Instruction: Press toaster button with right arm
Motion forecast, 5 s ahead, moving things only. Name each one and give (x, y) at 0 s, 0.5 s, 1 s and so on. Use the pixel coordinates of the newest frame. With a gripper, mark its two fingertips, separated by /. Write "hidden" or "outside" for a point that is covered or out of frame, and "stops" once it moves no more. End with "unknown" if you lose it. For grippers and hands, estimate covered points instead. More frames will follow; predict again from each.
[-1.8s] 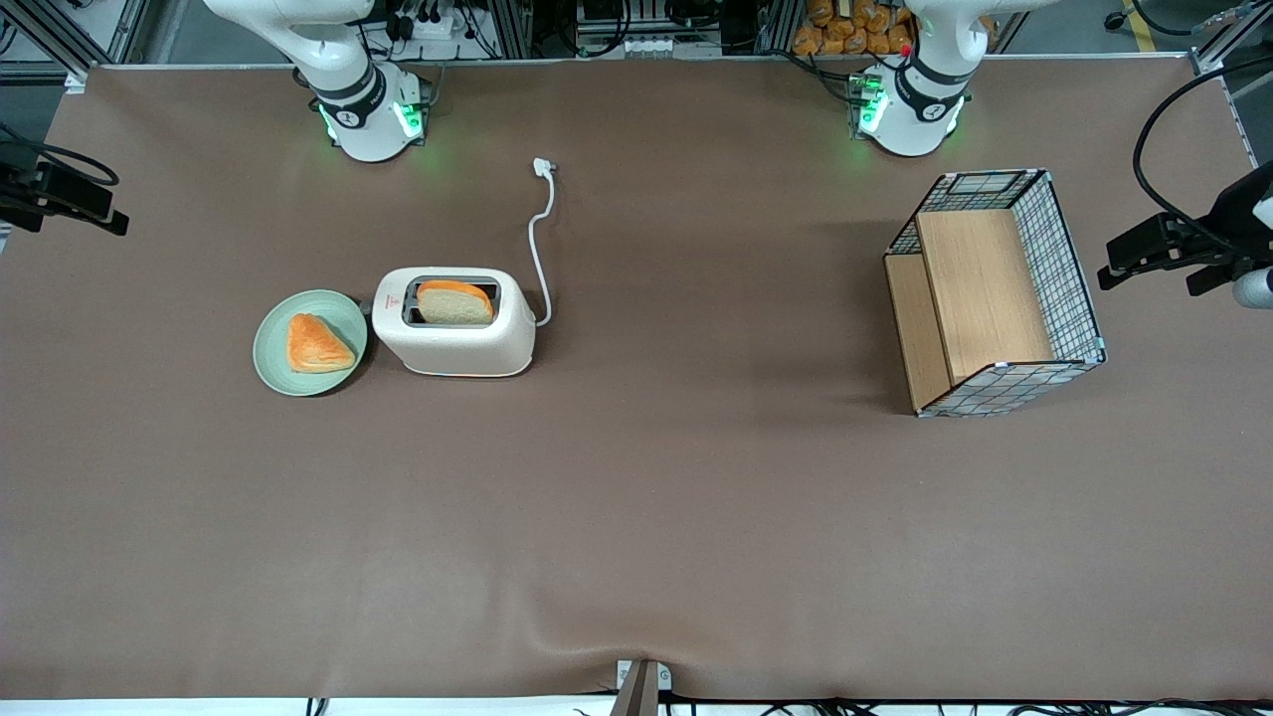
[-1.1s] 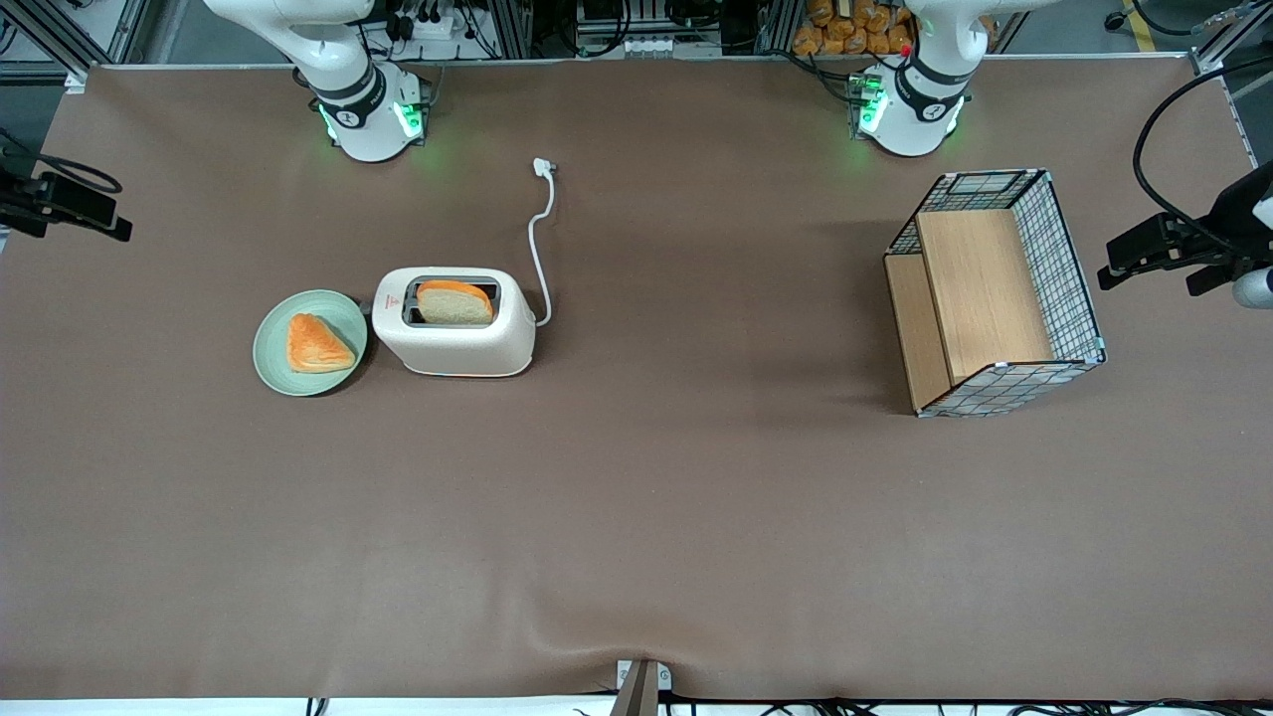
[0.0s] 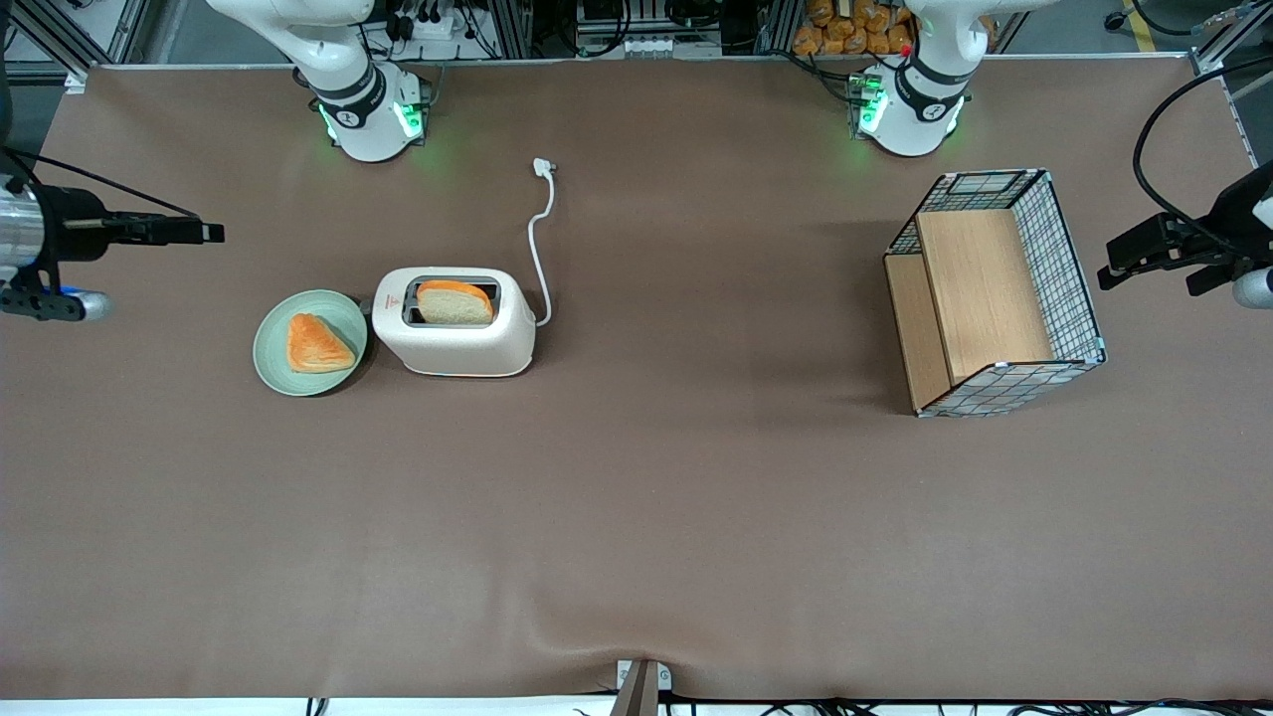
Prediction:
gripper: (173, 230)/(224, 233) (248, 245)/(270, 247) (297, 261)/(297, 261) (331, 280)/(332, 280) (359, 295)/(359, 295) (358, 300)/(358, 300) (360, 300)/(361, 300) (365, 299)/(366, 299) (368, 302)/(368, 302) stops

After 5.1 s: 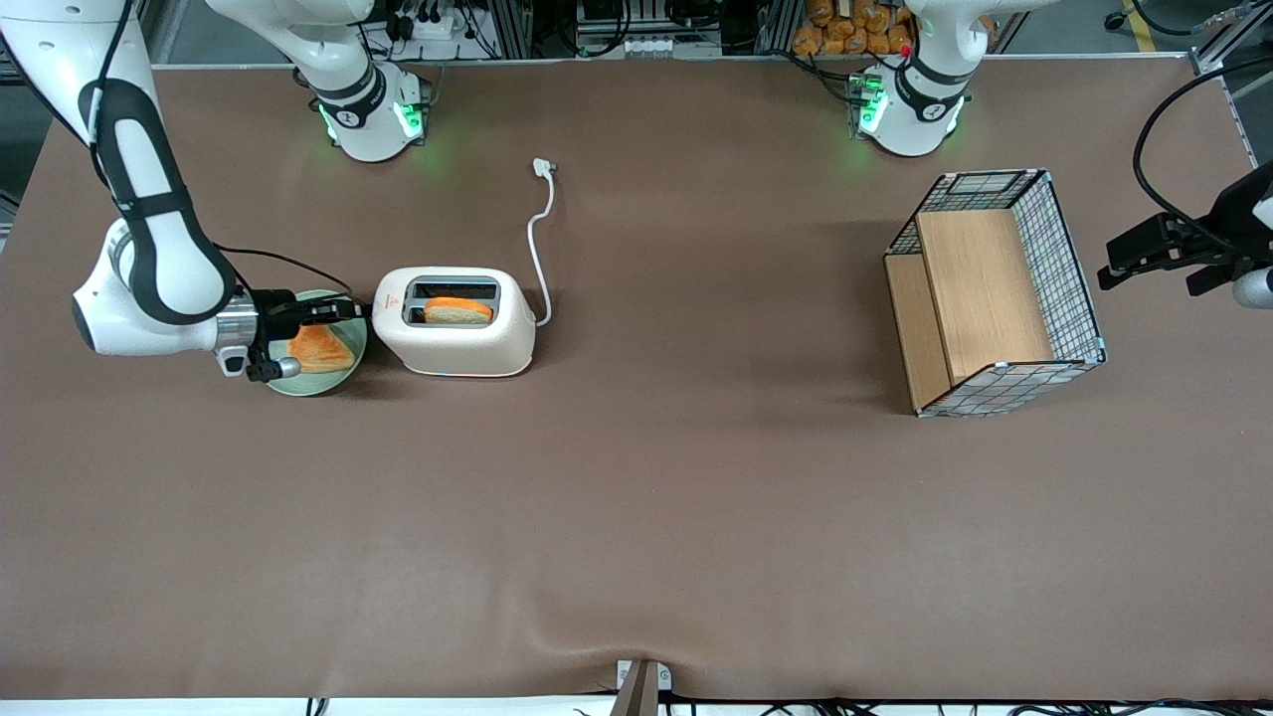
gripper: (376, 309)/(376, 309) (379, 313)/(379, 313) (379, 313)/(379, 313) (352, 329)/(353, 328) (287, 357)/(310, 346) (176, 365)/(226, 348) (88, 310)/(157, 299) (92, 285)/(161, 278) (88, 265)/(160, 261) (63, 257)/(138, 254) (58, 245)/(133, 246)

